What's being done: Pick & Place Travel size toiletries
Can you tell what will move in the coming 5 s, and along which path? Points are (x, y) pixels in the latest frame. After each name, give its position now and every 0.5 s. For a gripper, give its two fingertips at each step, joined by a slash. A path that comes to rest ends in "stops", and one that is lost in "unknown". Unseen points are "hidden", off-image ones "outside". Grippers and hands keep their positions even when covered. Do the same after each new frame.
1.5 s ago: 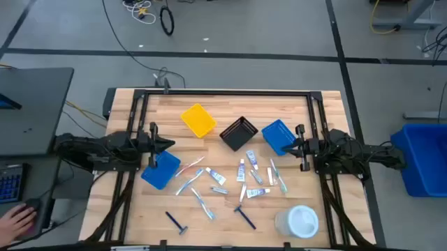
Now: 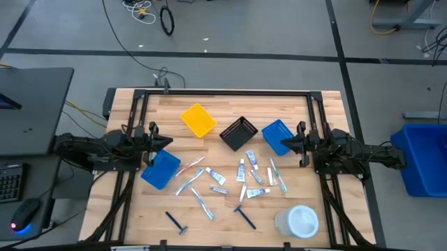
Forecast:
pink wrapped toothbrush: (190, 166) (190, 166) (190, 166) (190, 166) (190, 166) (189, 165) (183, 159) (169, 158) (154, 166) (161, 173) (164, 174)
robot's left gripper: (173, 140)/(173, 141) (178, 139)/(178, 142) (193, 140)/(193, 146) (200, 150)/(201, 155) (194, 158)/(196, 163) (195, 164)/(195, 165) (203, 159)/(203, 159) (172, 152)/(172, 152) (160, 162)/(160, 162) (165, 169)/(167, 171) (169, 167)/(172, 172)
robot's right gripper: (281, 142)/(281, 141) (292, 117)/(292, 117) (276, 125)/(276, 125) (254, 127)/(254, 127) (257, 119)/(258, 118) (254, 124)/(256, 120) stops

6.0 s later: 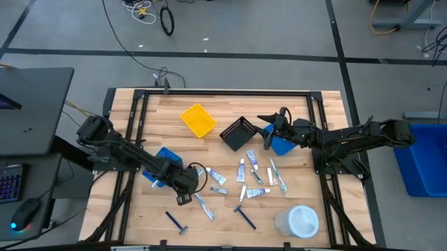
dark blue razor: (176, 222) (176, 222) (176, 222) hidden hidden hidden hidden hidden (198, 126) stops
robot's left gripper: (186, 184)/(188, 189) (185, 202)/(183, 208) (175, 219)/(172, 225) (176, 217)/(174, 221) (182, 207)/(182, 208) (196, 172)/(196, 173) (195, 127)/(194, 129) (195, 117)/(194, 118) (195, 115)/(194, 120) (196, 116)/(195, 120) (190, 115)/(190, 119)
robot's right gripper: (252, 126)/(257, 117) (253, 126)/(257, 117) (252, 126)/(257, 117) (253, 125)/(257, 118) (253, 125)/(257, 118) (253, 126)/(257, 117) (253, 126)/(257, 118) (253, 126)/(257, 118) (253, 126)/(257, 119) (253, 127)/(257, 120) (252, 134)/(255, 128)

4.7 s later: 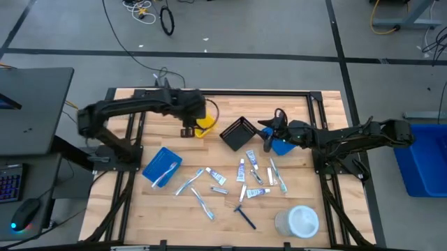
white and blue toothpaste tube: (217, 176) (217, 176) (217, 176) (217, 176) (217, 176) (217, 176) (218, 173) (219, 171) (227, 148) hidden hidden
robot's left gripper: (196, 117)/(196, 121) (186, 117)/(186, 121) (187, 129)/(186, 131) (196, 142)/(196, 144) stops
robot's right gripper: (254, 130)/(258, 123) (252, 136)/(254, 130) (252, 139)/(253, 134) (249, 140)/(250, 133) (220, 157)/(221, 150) (213, 178)/(214, 168) (215, 178)/(217, 170) (218, 173)/(219, 169) (236, 135)/(238, 131) (239, 134)/(240, 130) (240, 136)/(243, 127)

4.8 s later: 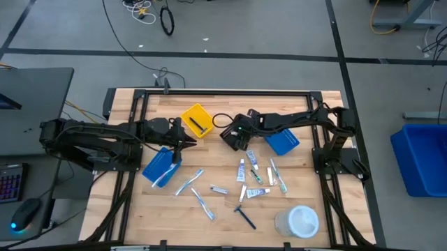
robot's right gripper: (239, 134)/(242, 127) (250, 150)/(254, 143) (275, 173)/(280, 167) (281, 182)/(287, 177) (289, 181)/(294, 177) (280, 183)/(284, 179) (263, 180)/(266, 175) (249, 182)/(253, 174) (253, 181)/(258, 173) (257, 177)/(260, 173) (255, 161)/(256, 159)

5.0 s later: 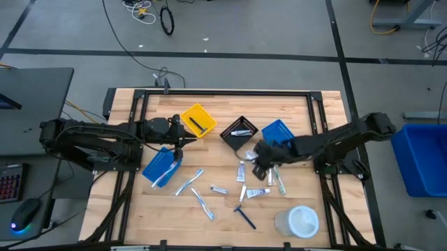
robot's left gripper: (197, 137)/(197, 140) (197, 137)/(197, 139) (197, 137)/(197, 139) (197, 137)/(197, 140) (197, 137)/(197, 139) (198, 136)/(198, 138) (198, 136)/(198, 139) (198, 136)/(198, 139) (198, 136)/(198, 138) (198, 136)/(198, 138) (201, 160)/(201, 162)
robot's right gripper: (255, 161)/(256, 159) (280, 141)/(282, 140) (279, 141)/(285, 137) (256, 144)/(260, 140) (238, 161)/(241, 156) (232, 167)/(235, 159) (228, 171)/(230, 164) (230, 183)/(230, 174) (234, 185)/(233, 176) (240, 180)/(240, 171) (240, 171)/(241, 163)

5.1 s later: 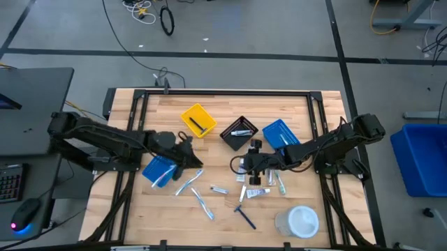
blue wrapped toothbrush: (189, 181) (190, 182) (190, 182) (186, 179) (176, 171) (166, 164) (161, 165) (158, 167) stops
robot's left gripper: (203, 165)/(202, 168) (199, 167)/(200, 173) (193, 173)/(194, 179) (196, 178)/(196, 178) (206, 173)/(206, 173) (180, 153)/(180, 153) (160, 161)/(160, 161) (161, 161)/(162, 162) (167, 152)/(168, 157) (196, 152)/(197, 157) (203, 169)/(203, 175)

